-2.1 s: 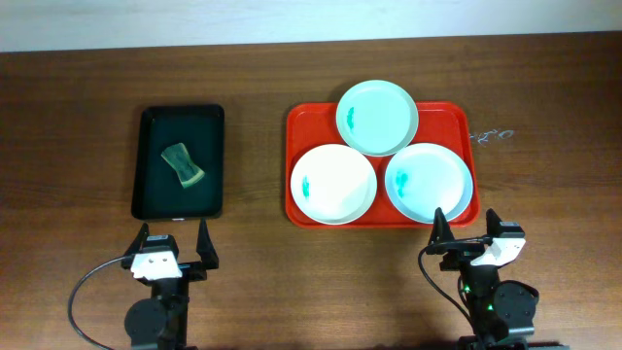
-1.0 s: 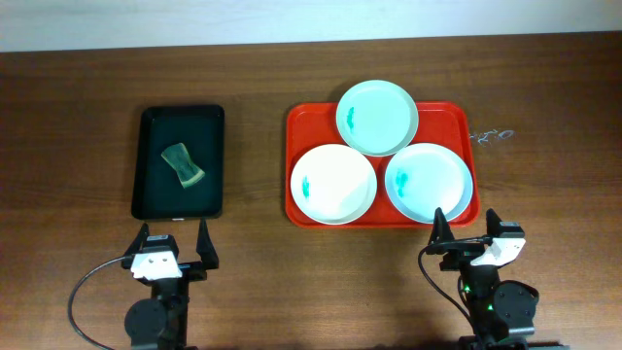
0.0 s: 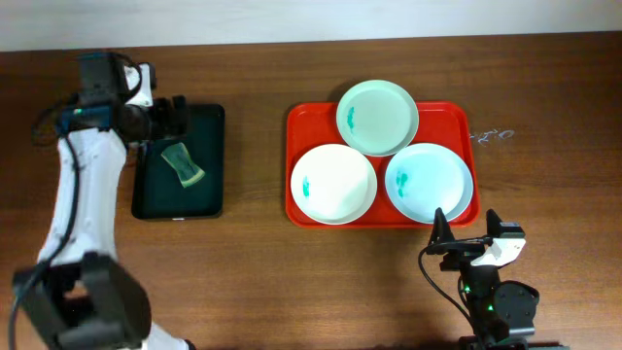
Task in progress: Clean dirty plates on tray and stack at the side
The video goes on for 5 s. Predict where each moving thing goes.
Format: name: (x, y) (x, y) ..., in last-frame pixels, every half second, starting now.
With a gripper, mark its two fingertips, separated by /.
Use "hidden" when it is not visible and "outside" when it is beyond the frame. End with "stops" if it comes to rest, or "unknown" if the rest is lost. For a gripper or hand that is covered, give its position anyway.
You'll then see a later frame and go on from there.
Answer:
green and yellow sponge: (183, 165) (183, 165) (186, 175) (184, 175) (174, 170) (180, 150) (336, 182) stops
robot's left gripper: (144, 127)/(190, 116) (172, 157)/(181, 153) (189, 178)/(193, 176) (188, 184)/(198, 178) (172, 171)/(172, 171) (178, 164)/(178, 164) (343, 177)/(343, 177) (312, 170)/(350, 172) (206, 154)/(256, 141) (208, 153)/(258, 140) (215, 155)/(265, 142)
robot's right gripper: (441, 210)/(488, 212) (440, 210)/(488, 212) (441, 210)/(488, 212) (441, 210)/(488, 212) (440, 210)/(488, 212) (440, 210)/(488, 212) (440, 210)/(488, 212) (441, 210)/(488, 212) (471, 248)/(504, 206) (390, 135)/(407, 138) (371, 167)/(382, 165)

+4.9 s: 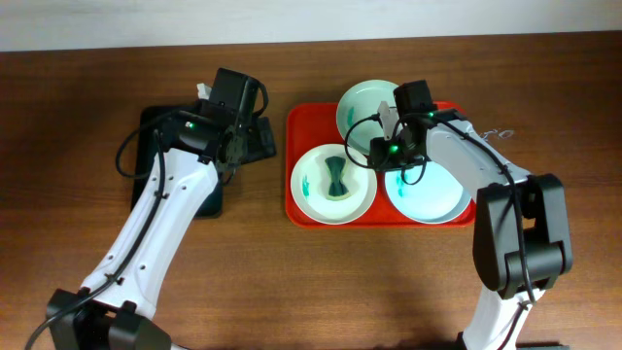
green and yellow sponge: (336, 178) (336, 178) (336, 179) (316, 181) (319, 195) (285, 155) (215, 153) (210, 150) (220, 146) (235, 143) (279, 145)
white plate: (333, 184) (333, 184) (332, 184) (331, 184) (330, 184) (331, 179) (369, 105) (398, 103) (484, 119) (518, 125) (518, 125)
pale green plate: (377, 118) (377, 118) (377, 118) (377, 118) (377, 118) (376, 118) (376, 118) (376, 118) (376, 118) (355, 133) (334, 149)
robot's left gripper: (210, 153)/(260, 140) (263, 164)/(293, 159) (328, 175)/(349, 175) (324, 181)/(324, 181) (334, 190)/(334, 190) (282, 152)/(282, 152) (202, 148)/(202, 148) (203, 146)/(203, 146) (211, 138)/(211, 138) (221, 137)/(221, 137) (282, 140)/(282, 140)
robot's right gripper: (370, 165)/(382, 164) (371, 183)/(376, 182) (370, 183)/(370, 183) (369, 183)/(369, 183) (368, 183)/(368, 183) (371, 176)/(371, 176) (390, 78)/(390, 78) (513, 101)/(513, 101) (512, 78)/(542, 94) (398, 113)/(405, 113) (365, 149)/(372, 147)

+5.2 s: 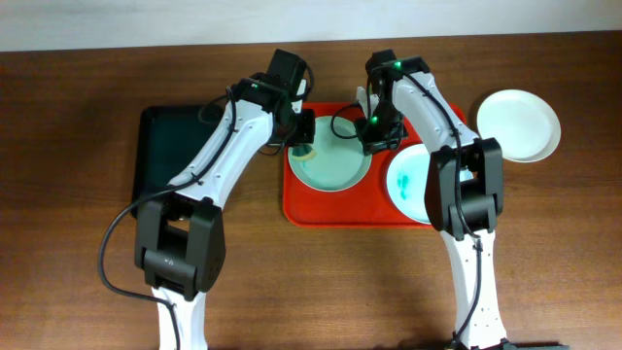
green and yellow sponge: (304, 147) (315, 156) (285, 141) (262, 128) (203, 125) (183, 134) stops
pale green plate: (329, 153) (328, 153) (324, 152) (323, 152) (379, 122) (425, 103) (523, 122) stops
light blue plate: (431, 183) (431, 183) (426, 182) (424, 182) (424, 182) (424, 182) (424, 182) (424, 182) (421, 182) (415, 182) (404, 174)
robot's left gripper: (302, 137)/(302, 137) (308, 150)/(308, 150) (311, 140)/(311, 140) (258, 121)/(258, 121) (173, 121)/(173, 121) (176, 127)/(176, 127) (176, 125)/(176, 125) stops
robot's right gripper: (366, 155)/(371, 154) (364, 150)/(364, 150) (361, 148)/(361, 148) (362, 148)/(362, 148) (353, 66)/(353, 66) (470, 104)/(470, 104) (565, 134)/(567, 136) (428, 138)/(451, 136) (434, 181)/(459, 174) (434, 190)/(462, 187) (436, 168)/(438, 168)

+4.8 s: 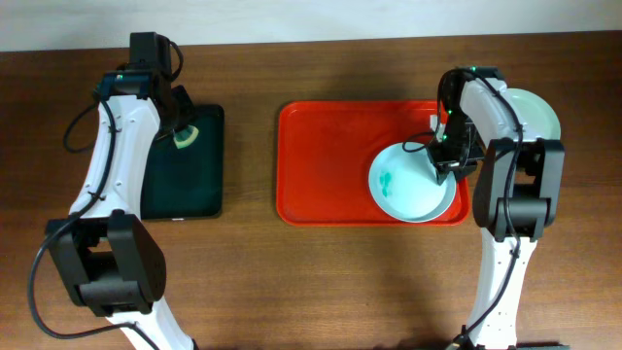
green and yellow sponge: (183, 132) (194, 129) (246, 132) (325, 153) (310, 147) (249, 125) (224, 139) (200, 153) (176, 166) stops
light blue plate: (412, 182) (391, 161) (363, 145) (328, 148) (320, 149) (328, 151) (399, 137) (471, 123) (543, 110) (516, 111) (518, 120)
robot's left gripper: (176, 124)/(176, 124) (179, 121)/(179, 121) (252, 122)/(252, 122) (323, 147)/(323, 147) (308, 137)/(308, 137) (246, 119)/(246, 119) (173, 168)/(182, 163) (152, 147)/(191, 122) stops
robot's right gripper: (440, 185)/(453, 184) (430, 177)/(446, 177) (381, 145)/(381, 145) (364, 147)/(365, 147) (359, 148)/(359, 148) (367, 147)/(367, 147) (361, 80)/(361, 79) (410, 89)/(410, 89) (580, 135)/(581, 135) (556, 133)/(560, 136) (550, 139)/(550, 139)

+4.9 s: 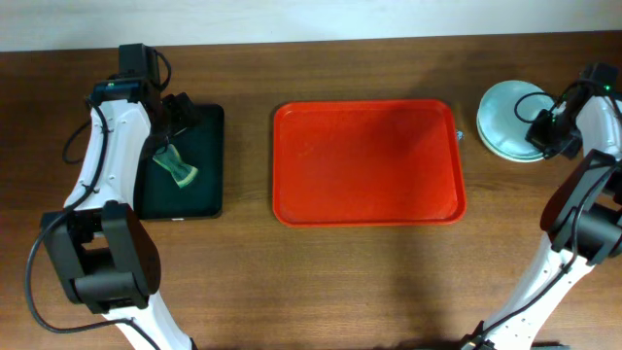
robot's left gripper: (153, 147)/(192, 122) (153, 147)/(192, 122) (153, 147)/(192, 122) (153, 146)/(192, 121) (153, 146)/(192, 121) (153, 146)/(192, 121) (129, 178)/(175, 152) (138, 230)/(186, 215) (148, 226)/(200, 219) (155, 224)/(207, 220) (156, 223)/(208, 220)
robot's right gripper: (539, 148)/(539, 148) (546, 123)/(593, 144) (434, 207)/(486, 208) (429, 220)/(478, 212) (434, 213)/(482, 210) stops

